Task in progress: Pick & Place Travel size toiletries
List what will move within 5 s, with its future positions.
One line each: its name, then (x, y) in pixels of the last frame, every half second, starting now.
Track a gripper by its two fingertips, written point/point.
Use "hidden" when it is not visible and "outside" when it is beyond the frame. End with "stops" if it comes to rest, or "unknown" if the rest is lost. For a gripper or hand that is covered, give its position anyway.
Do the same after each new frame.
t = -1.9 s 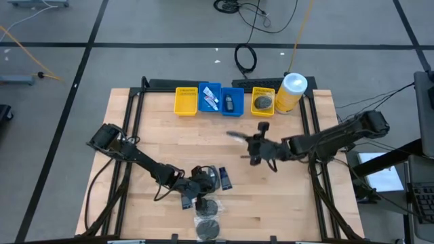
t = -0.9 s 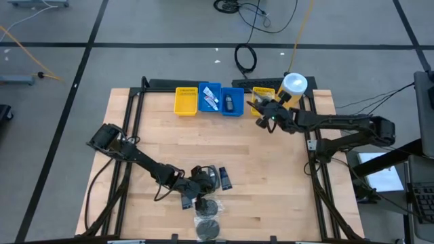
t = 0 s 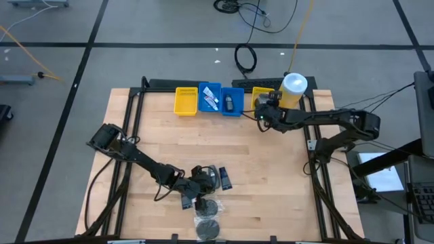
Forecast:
robot's right gripper: (268, 101)/(268, 101) (267, 104)/(267, 103) (265, 105)/(265, 102) (261, 109)/(262, 104) (265, 105)/(267, 101) (269, 97)/(271, 93) (260, 106)/(262, 101) (243, 148)/(243, 143) (235, 168)/(236, 163) (227, 172)/(228, 168) (221, 175)/(222, 171)

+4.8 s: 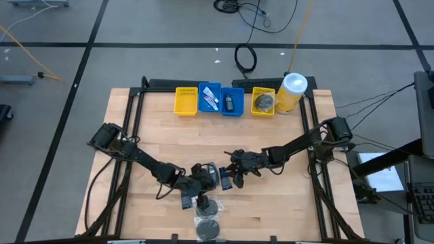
gray deodorant bottle: (213, 174) hidden hidden hidden (199, 165) (199, 165) (199, 163) (199, 163) hidden hidden hidden
robot's left gripper: (215, 187)/(215, 187) (215, 187)/(215, 187) (213, 186)/(213, 187) (214, 184)/(214, 184) (214, 182)/(214, 183) (214, 183)/(214, 184) (216, 178)/(216, 179) (211, 164)/(213, 169) (219, 168)/(220, 175) (219, 172)/(219, 176) (217, 175)/(217, 181)
robot's right gripper: (224, 174)/(225, 170) (217, 176)/(219, 172) (215, 178)/(217, 173) (217, 179)/(219, 174) (215, 183)/(215, 180) (216, 182)/(216, 181) (222, 172)/(222, 171) (223, 171)/(223, 170) (223, 173)/(223, 173) stops

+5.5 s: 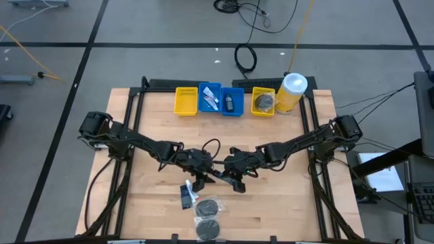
dark navy tube: (222, 177) (223, 178) (224, 178) (224, 178) (218, 172) (210, 161) (195, 125) (189, 110) (185, 102) stops
robot's left gripper: (216, 175)/(216, 183) (218, 173)/(218, 180) (218, 174)/(218, 179) (218, 174)/(218, 179) (216, 172)/(216, 176) (204, 158)/(205, 162) (185, 123)/(188, 127) (179, 110)/(182, 113) (177, 105)/(181, 107) (176, 101)/(179, 104) (180, 100)/(184, 102)

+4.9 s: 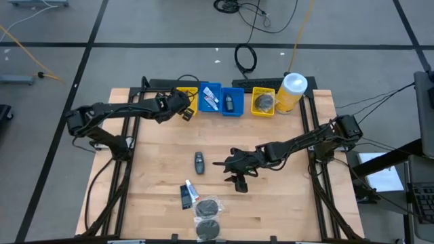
dark navy tube: (186, 197) (186, 197) (186, 197) (186, 197) (186, 197) (186, 197) (185, 196) (184, 196) (183, 195) (180, 193) (178, 191)
robot's left gripper: (178, 100)/(182, 102) (180, 99)/(188, 105) (185, 109)/(191, 115) (182, 141)/(187, 145) (181, 170)/(186, 174) (181, 186)/(187, 190) (180, 189)/(186, 192) (182, 189)/(188, 192) (183, 187)/(189, 189) (182, 183)/(186, 185) (182, 181)/(186, 183)

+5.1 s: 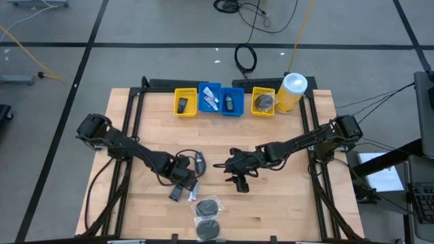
dark navy tube: (178, 190) (176, 165) (174, 136) (178, 110) (183, 97) (186, 99) (189, 102) stops
robot's left gripper: (182, 179)/(186, 182) (179, 153)/(183, 155) (177, 126)/(181, 128) (180, 99)/(184, 100) (182, 83)/(186, 85) (186, 86)/(190, 87) (185, 86)/(192, 89) (193, 96)/(200, 99) (201, 129)/(204, 135) (202, 153)/(199, 161) (202, 163)/(196, 169)

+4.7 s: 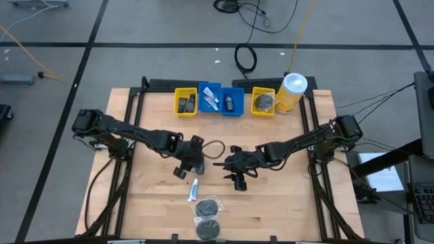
gray deodorant bottle: (199, 163) (199, 163) hidden hidden hidden hidden hidden hidden hidden hidden (222, 154)
robot's left gripper: (202, 158)/(198, 166) (201, 164)/(195, 170) (203, 165)/(196, 169) (209, 162)/(202, 166) (216, 162)/(210, 166) (220, 158)/(216, 162) (223, 154)/(221, 160) (225, 152)/(223, 159) (223, 152)/(223, 160) (221, 153)/(221, 161) (219, 152)/(219, 159)
robot's right gripper: (224, 177)/(223, 170) (224, 177)/(223, 169) (224, 177)/(223, 169) (222, 177)/(221, 169) (222, 177)/(221, 170) (222, 177)/(221, 170) (223, 177)/(222, 169) (223, 176)/(223, 169) (223, 174)/(223, 166) (223, 174)/(223, 167) (232, 172)/(232, 164)

